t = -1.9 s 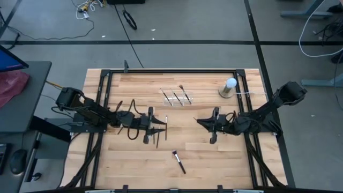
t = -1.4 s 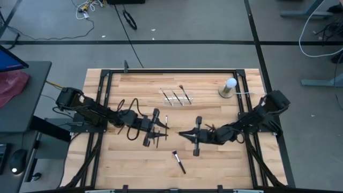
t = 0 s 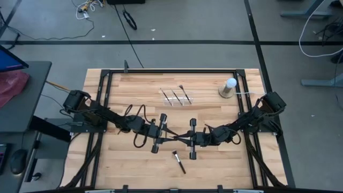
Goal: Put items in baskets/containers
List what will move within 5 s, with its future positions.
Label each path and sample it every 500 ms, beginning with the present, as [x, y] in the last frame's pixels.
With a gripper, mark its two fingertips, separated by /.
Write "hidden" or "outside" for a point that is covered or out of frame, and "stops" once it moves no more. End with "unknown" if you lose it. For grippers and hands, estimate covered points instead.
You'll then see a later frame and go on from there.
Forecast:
thin black makeup brush: [181, 138] [182, 138] [180, 138] [174, 113] [169, 98] [169, 96] [169, 96] [169, 96] stops
robot's left gripper: [178, 137]/[176, 142] [176, 138]/[174, 143] [175, 140]/[175, 140] [173, 117]/[173, 118] [167, 90]/[168, 91] [164, 92]/[164, 92] [164, 91]/[164, 91] [161, 85]/[163, 87] [159, 85]/[162, 88] [163, 108]/[164, 113] [168, 117]/[169, 122]
robot's right gripper: [175, 138]/[175, 138] [175, 138]/[175, 138] [175, 139]/[175, 138] [184, 126]/[187, 121] [186, 126]/[189, 121] [185, 128]/[188, 122] [183, 127]/[186, 122] [183, 127]/[186, 122] [183, 127]/[186, 122] [191, 132]/[194, 126] [209, 130]/[213, 125]

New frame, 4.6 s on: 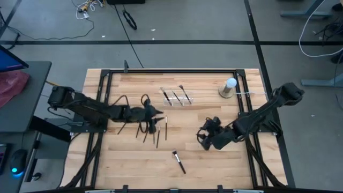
slim dark-tipped makeup brush: hidden [215, 129] [215, 129] [206, 128] [192, 132] [180, 136] [177, 136] [177, 136] [172, 129] [169, 125] [168, 125]
robot's left gripper: [164, 113]/[165, 117] [169, 117]/[170, 122] [169, 117]/[170, 122] [170, 119]/[170, 124] [175, 124]/[174, 129] [176, 126]/[174, 136] [180, 130]/[178, 138] [180, 137]/[179, 137] [176, 131]/[176, 131] [169, 130]/[168, 131] [168, 130]/[168, 131]
robot's right gripper: [197, 135]/[200, 129] [209, 129]/[212, 124] [211, 127]/[212, 126] [200, 127]/[200, 127] [190, 131]/[190, 131] [172, 135]/[172, 134] [170, 136]/[170, 135] [170, 136]/[170, 135] [179, 137]/[180, 133] [176, 135]/[176, 127] [172, 123]/[169, 121]

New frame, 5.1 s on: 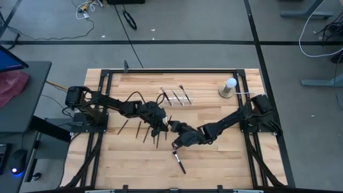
slim dark-tipped makeup brush: [168, 125] [169, 124] [171, 133] [176, 138] [184, 137] [184, 135] [182, 134] [180, 123] [177, 103] [176, 95] [177, 96]
robot's left gripper: [168, 130]/[168, 131] [168, 130]/[168, 131] [172, 124]/[170, 129] [170, 131]/[165, 141] [178, 129]/[176, 139] [178, 130]/[177, 137] [178, 132]/[178, 133] [180, 115]/[180, 115] [177, 89]/[177, 89] [177, 89]/[177, 90] [176, 91]/[177, 92]
robot's right gripper: [171, 122]/[168, 121] [169, 119]/[168, 119] [172, 127]/[172, 126] [172, 141]/[172, 141] [175, 138]/[175, 137] [175, 135]/[175, 134] [174, 134]/[175, 133] [187, 131]/[189, 126] [191, 129]/[192, 125] stops

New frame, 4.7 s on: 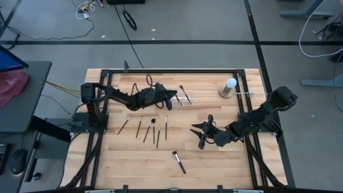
large makeup brush with silver band: [179, 162] [179, 162] [179, 162] [179, 162] [179, 162] [179, 162] [179, 162] [180, 161] [183, 150] [178, 140] [175, 133]
robot's left gripper: [177, 91]/[177, 91] [176, 91]/[176, 91] [173, 88]/[175, 90] [173, 85]/[175, 89] [167, 95]/[168, 97] [161, 114]/[161, 115] [162, 123]/[162, 125] [160, 132]/[160, 134] [161, 130]/[161, 131] [164, 128]/[164, 129] [170, 128]/[169, 134]
robot's right gripper: [190, 129]/[192, 126] [190, 129]/[192, 125] [190, 129]/[192, 125] [190, 129]/[192, 126] [190, 129]/[192, 126] [180, 148]/[181, 141] [175, 160]/[177, 151] [177, 164]/[179, 158] [181, 151]/[182, 150] [175, 140]/[175, 139] [173, 135]/[173, 134]

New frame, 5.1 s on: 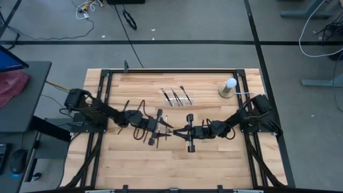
large makeup brush with silver band: [175, 132] [175, 130] [174, 130] [174, 125] [174, 121] [174, 121] [183, 109] [188, 92] [188, 94] stops
robot's left gripper: [174, 128]/[172, 135] [183, 131]/[181, 139] [181, 133]/[181, 135] [180, 126]/[180, 128] [178, 123]/[178, 125] [178, 123]/[178, 125] [178, 121]/[178, 127] stops
robot's right gripper: [174, 134]/[173, 132] [173, 132]/[173, 131] [173, 132]/[173, 131] [176, 131]/[178, 124] [175, 122]/[178, 115] [170, 121]/[171, 118] [179, 107]/[180, 106] [184, 89]/[185, 88] [186, 91]/[187, 91] [185, 93]/[187, 91] [183, 93]/[186, 89]

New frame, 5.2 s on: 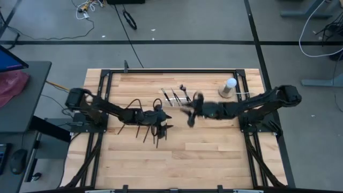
long thin makeup brush: [147, 132] [147, 132] [145, 132] [144, 131] [146, 133] [152, 137] [156, 141] stops
robot's left gripper: [172, 118]/[174, 126] [145, 124]/[149, 131] [144, 126]/[149, 130] [144, 126]/[146, 128] [147, 128]/[147, 128] [150, 127]/[150, 127] [148, 130]/[150, 135] [143, 126]/[146, 134] [142, 122]/[143, 129] [140, 124]/[141, 127] [142, 124]/[142, 125]
robot's right gripper: [180, 109]/[182, 104] [184, 125]/[185, 121] [185, 122]/[186, 119] [185, 122]/[186, 119] [185, 122]/[186, 119] [185, 123]/[186, 119] [184, 122]/[186, 118] [184, 122]/[185, 119] [184, 122]/[185, 118] stops

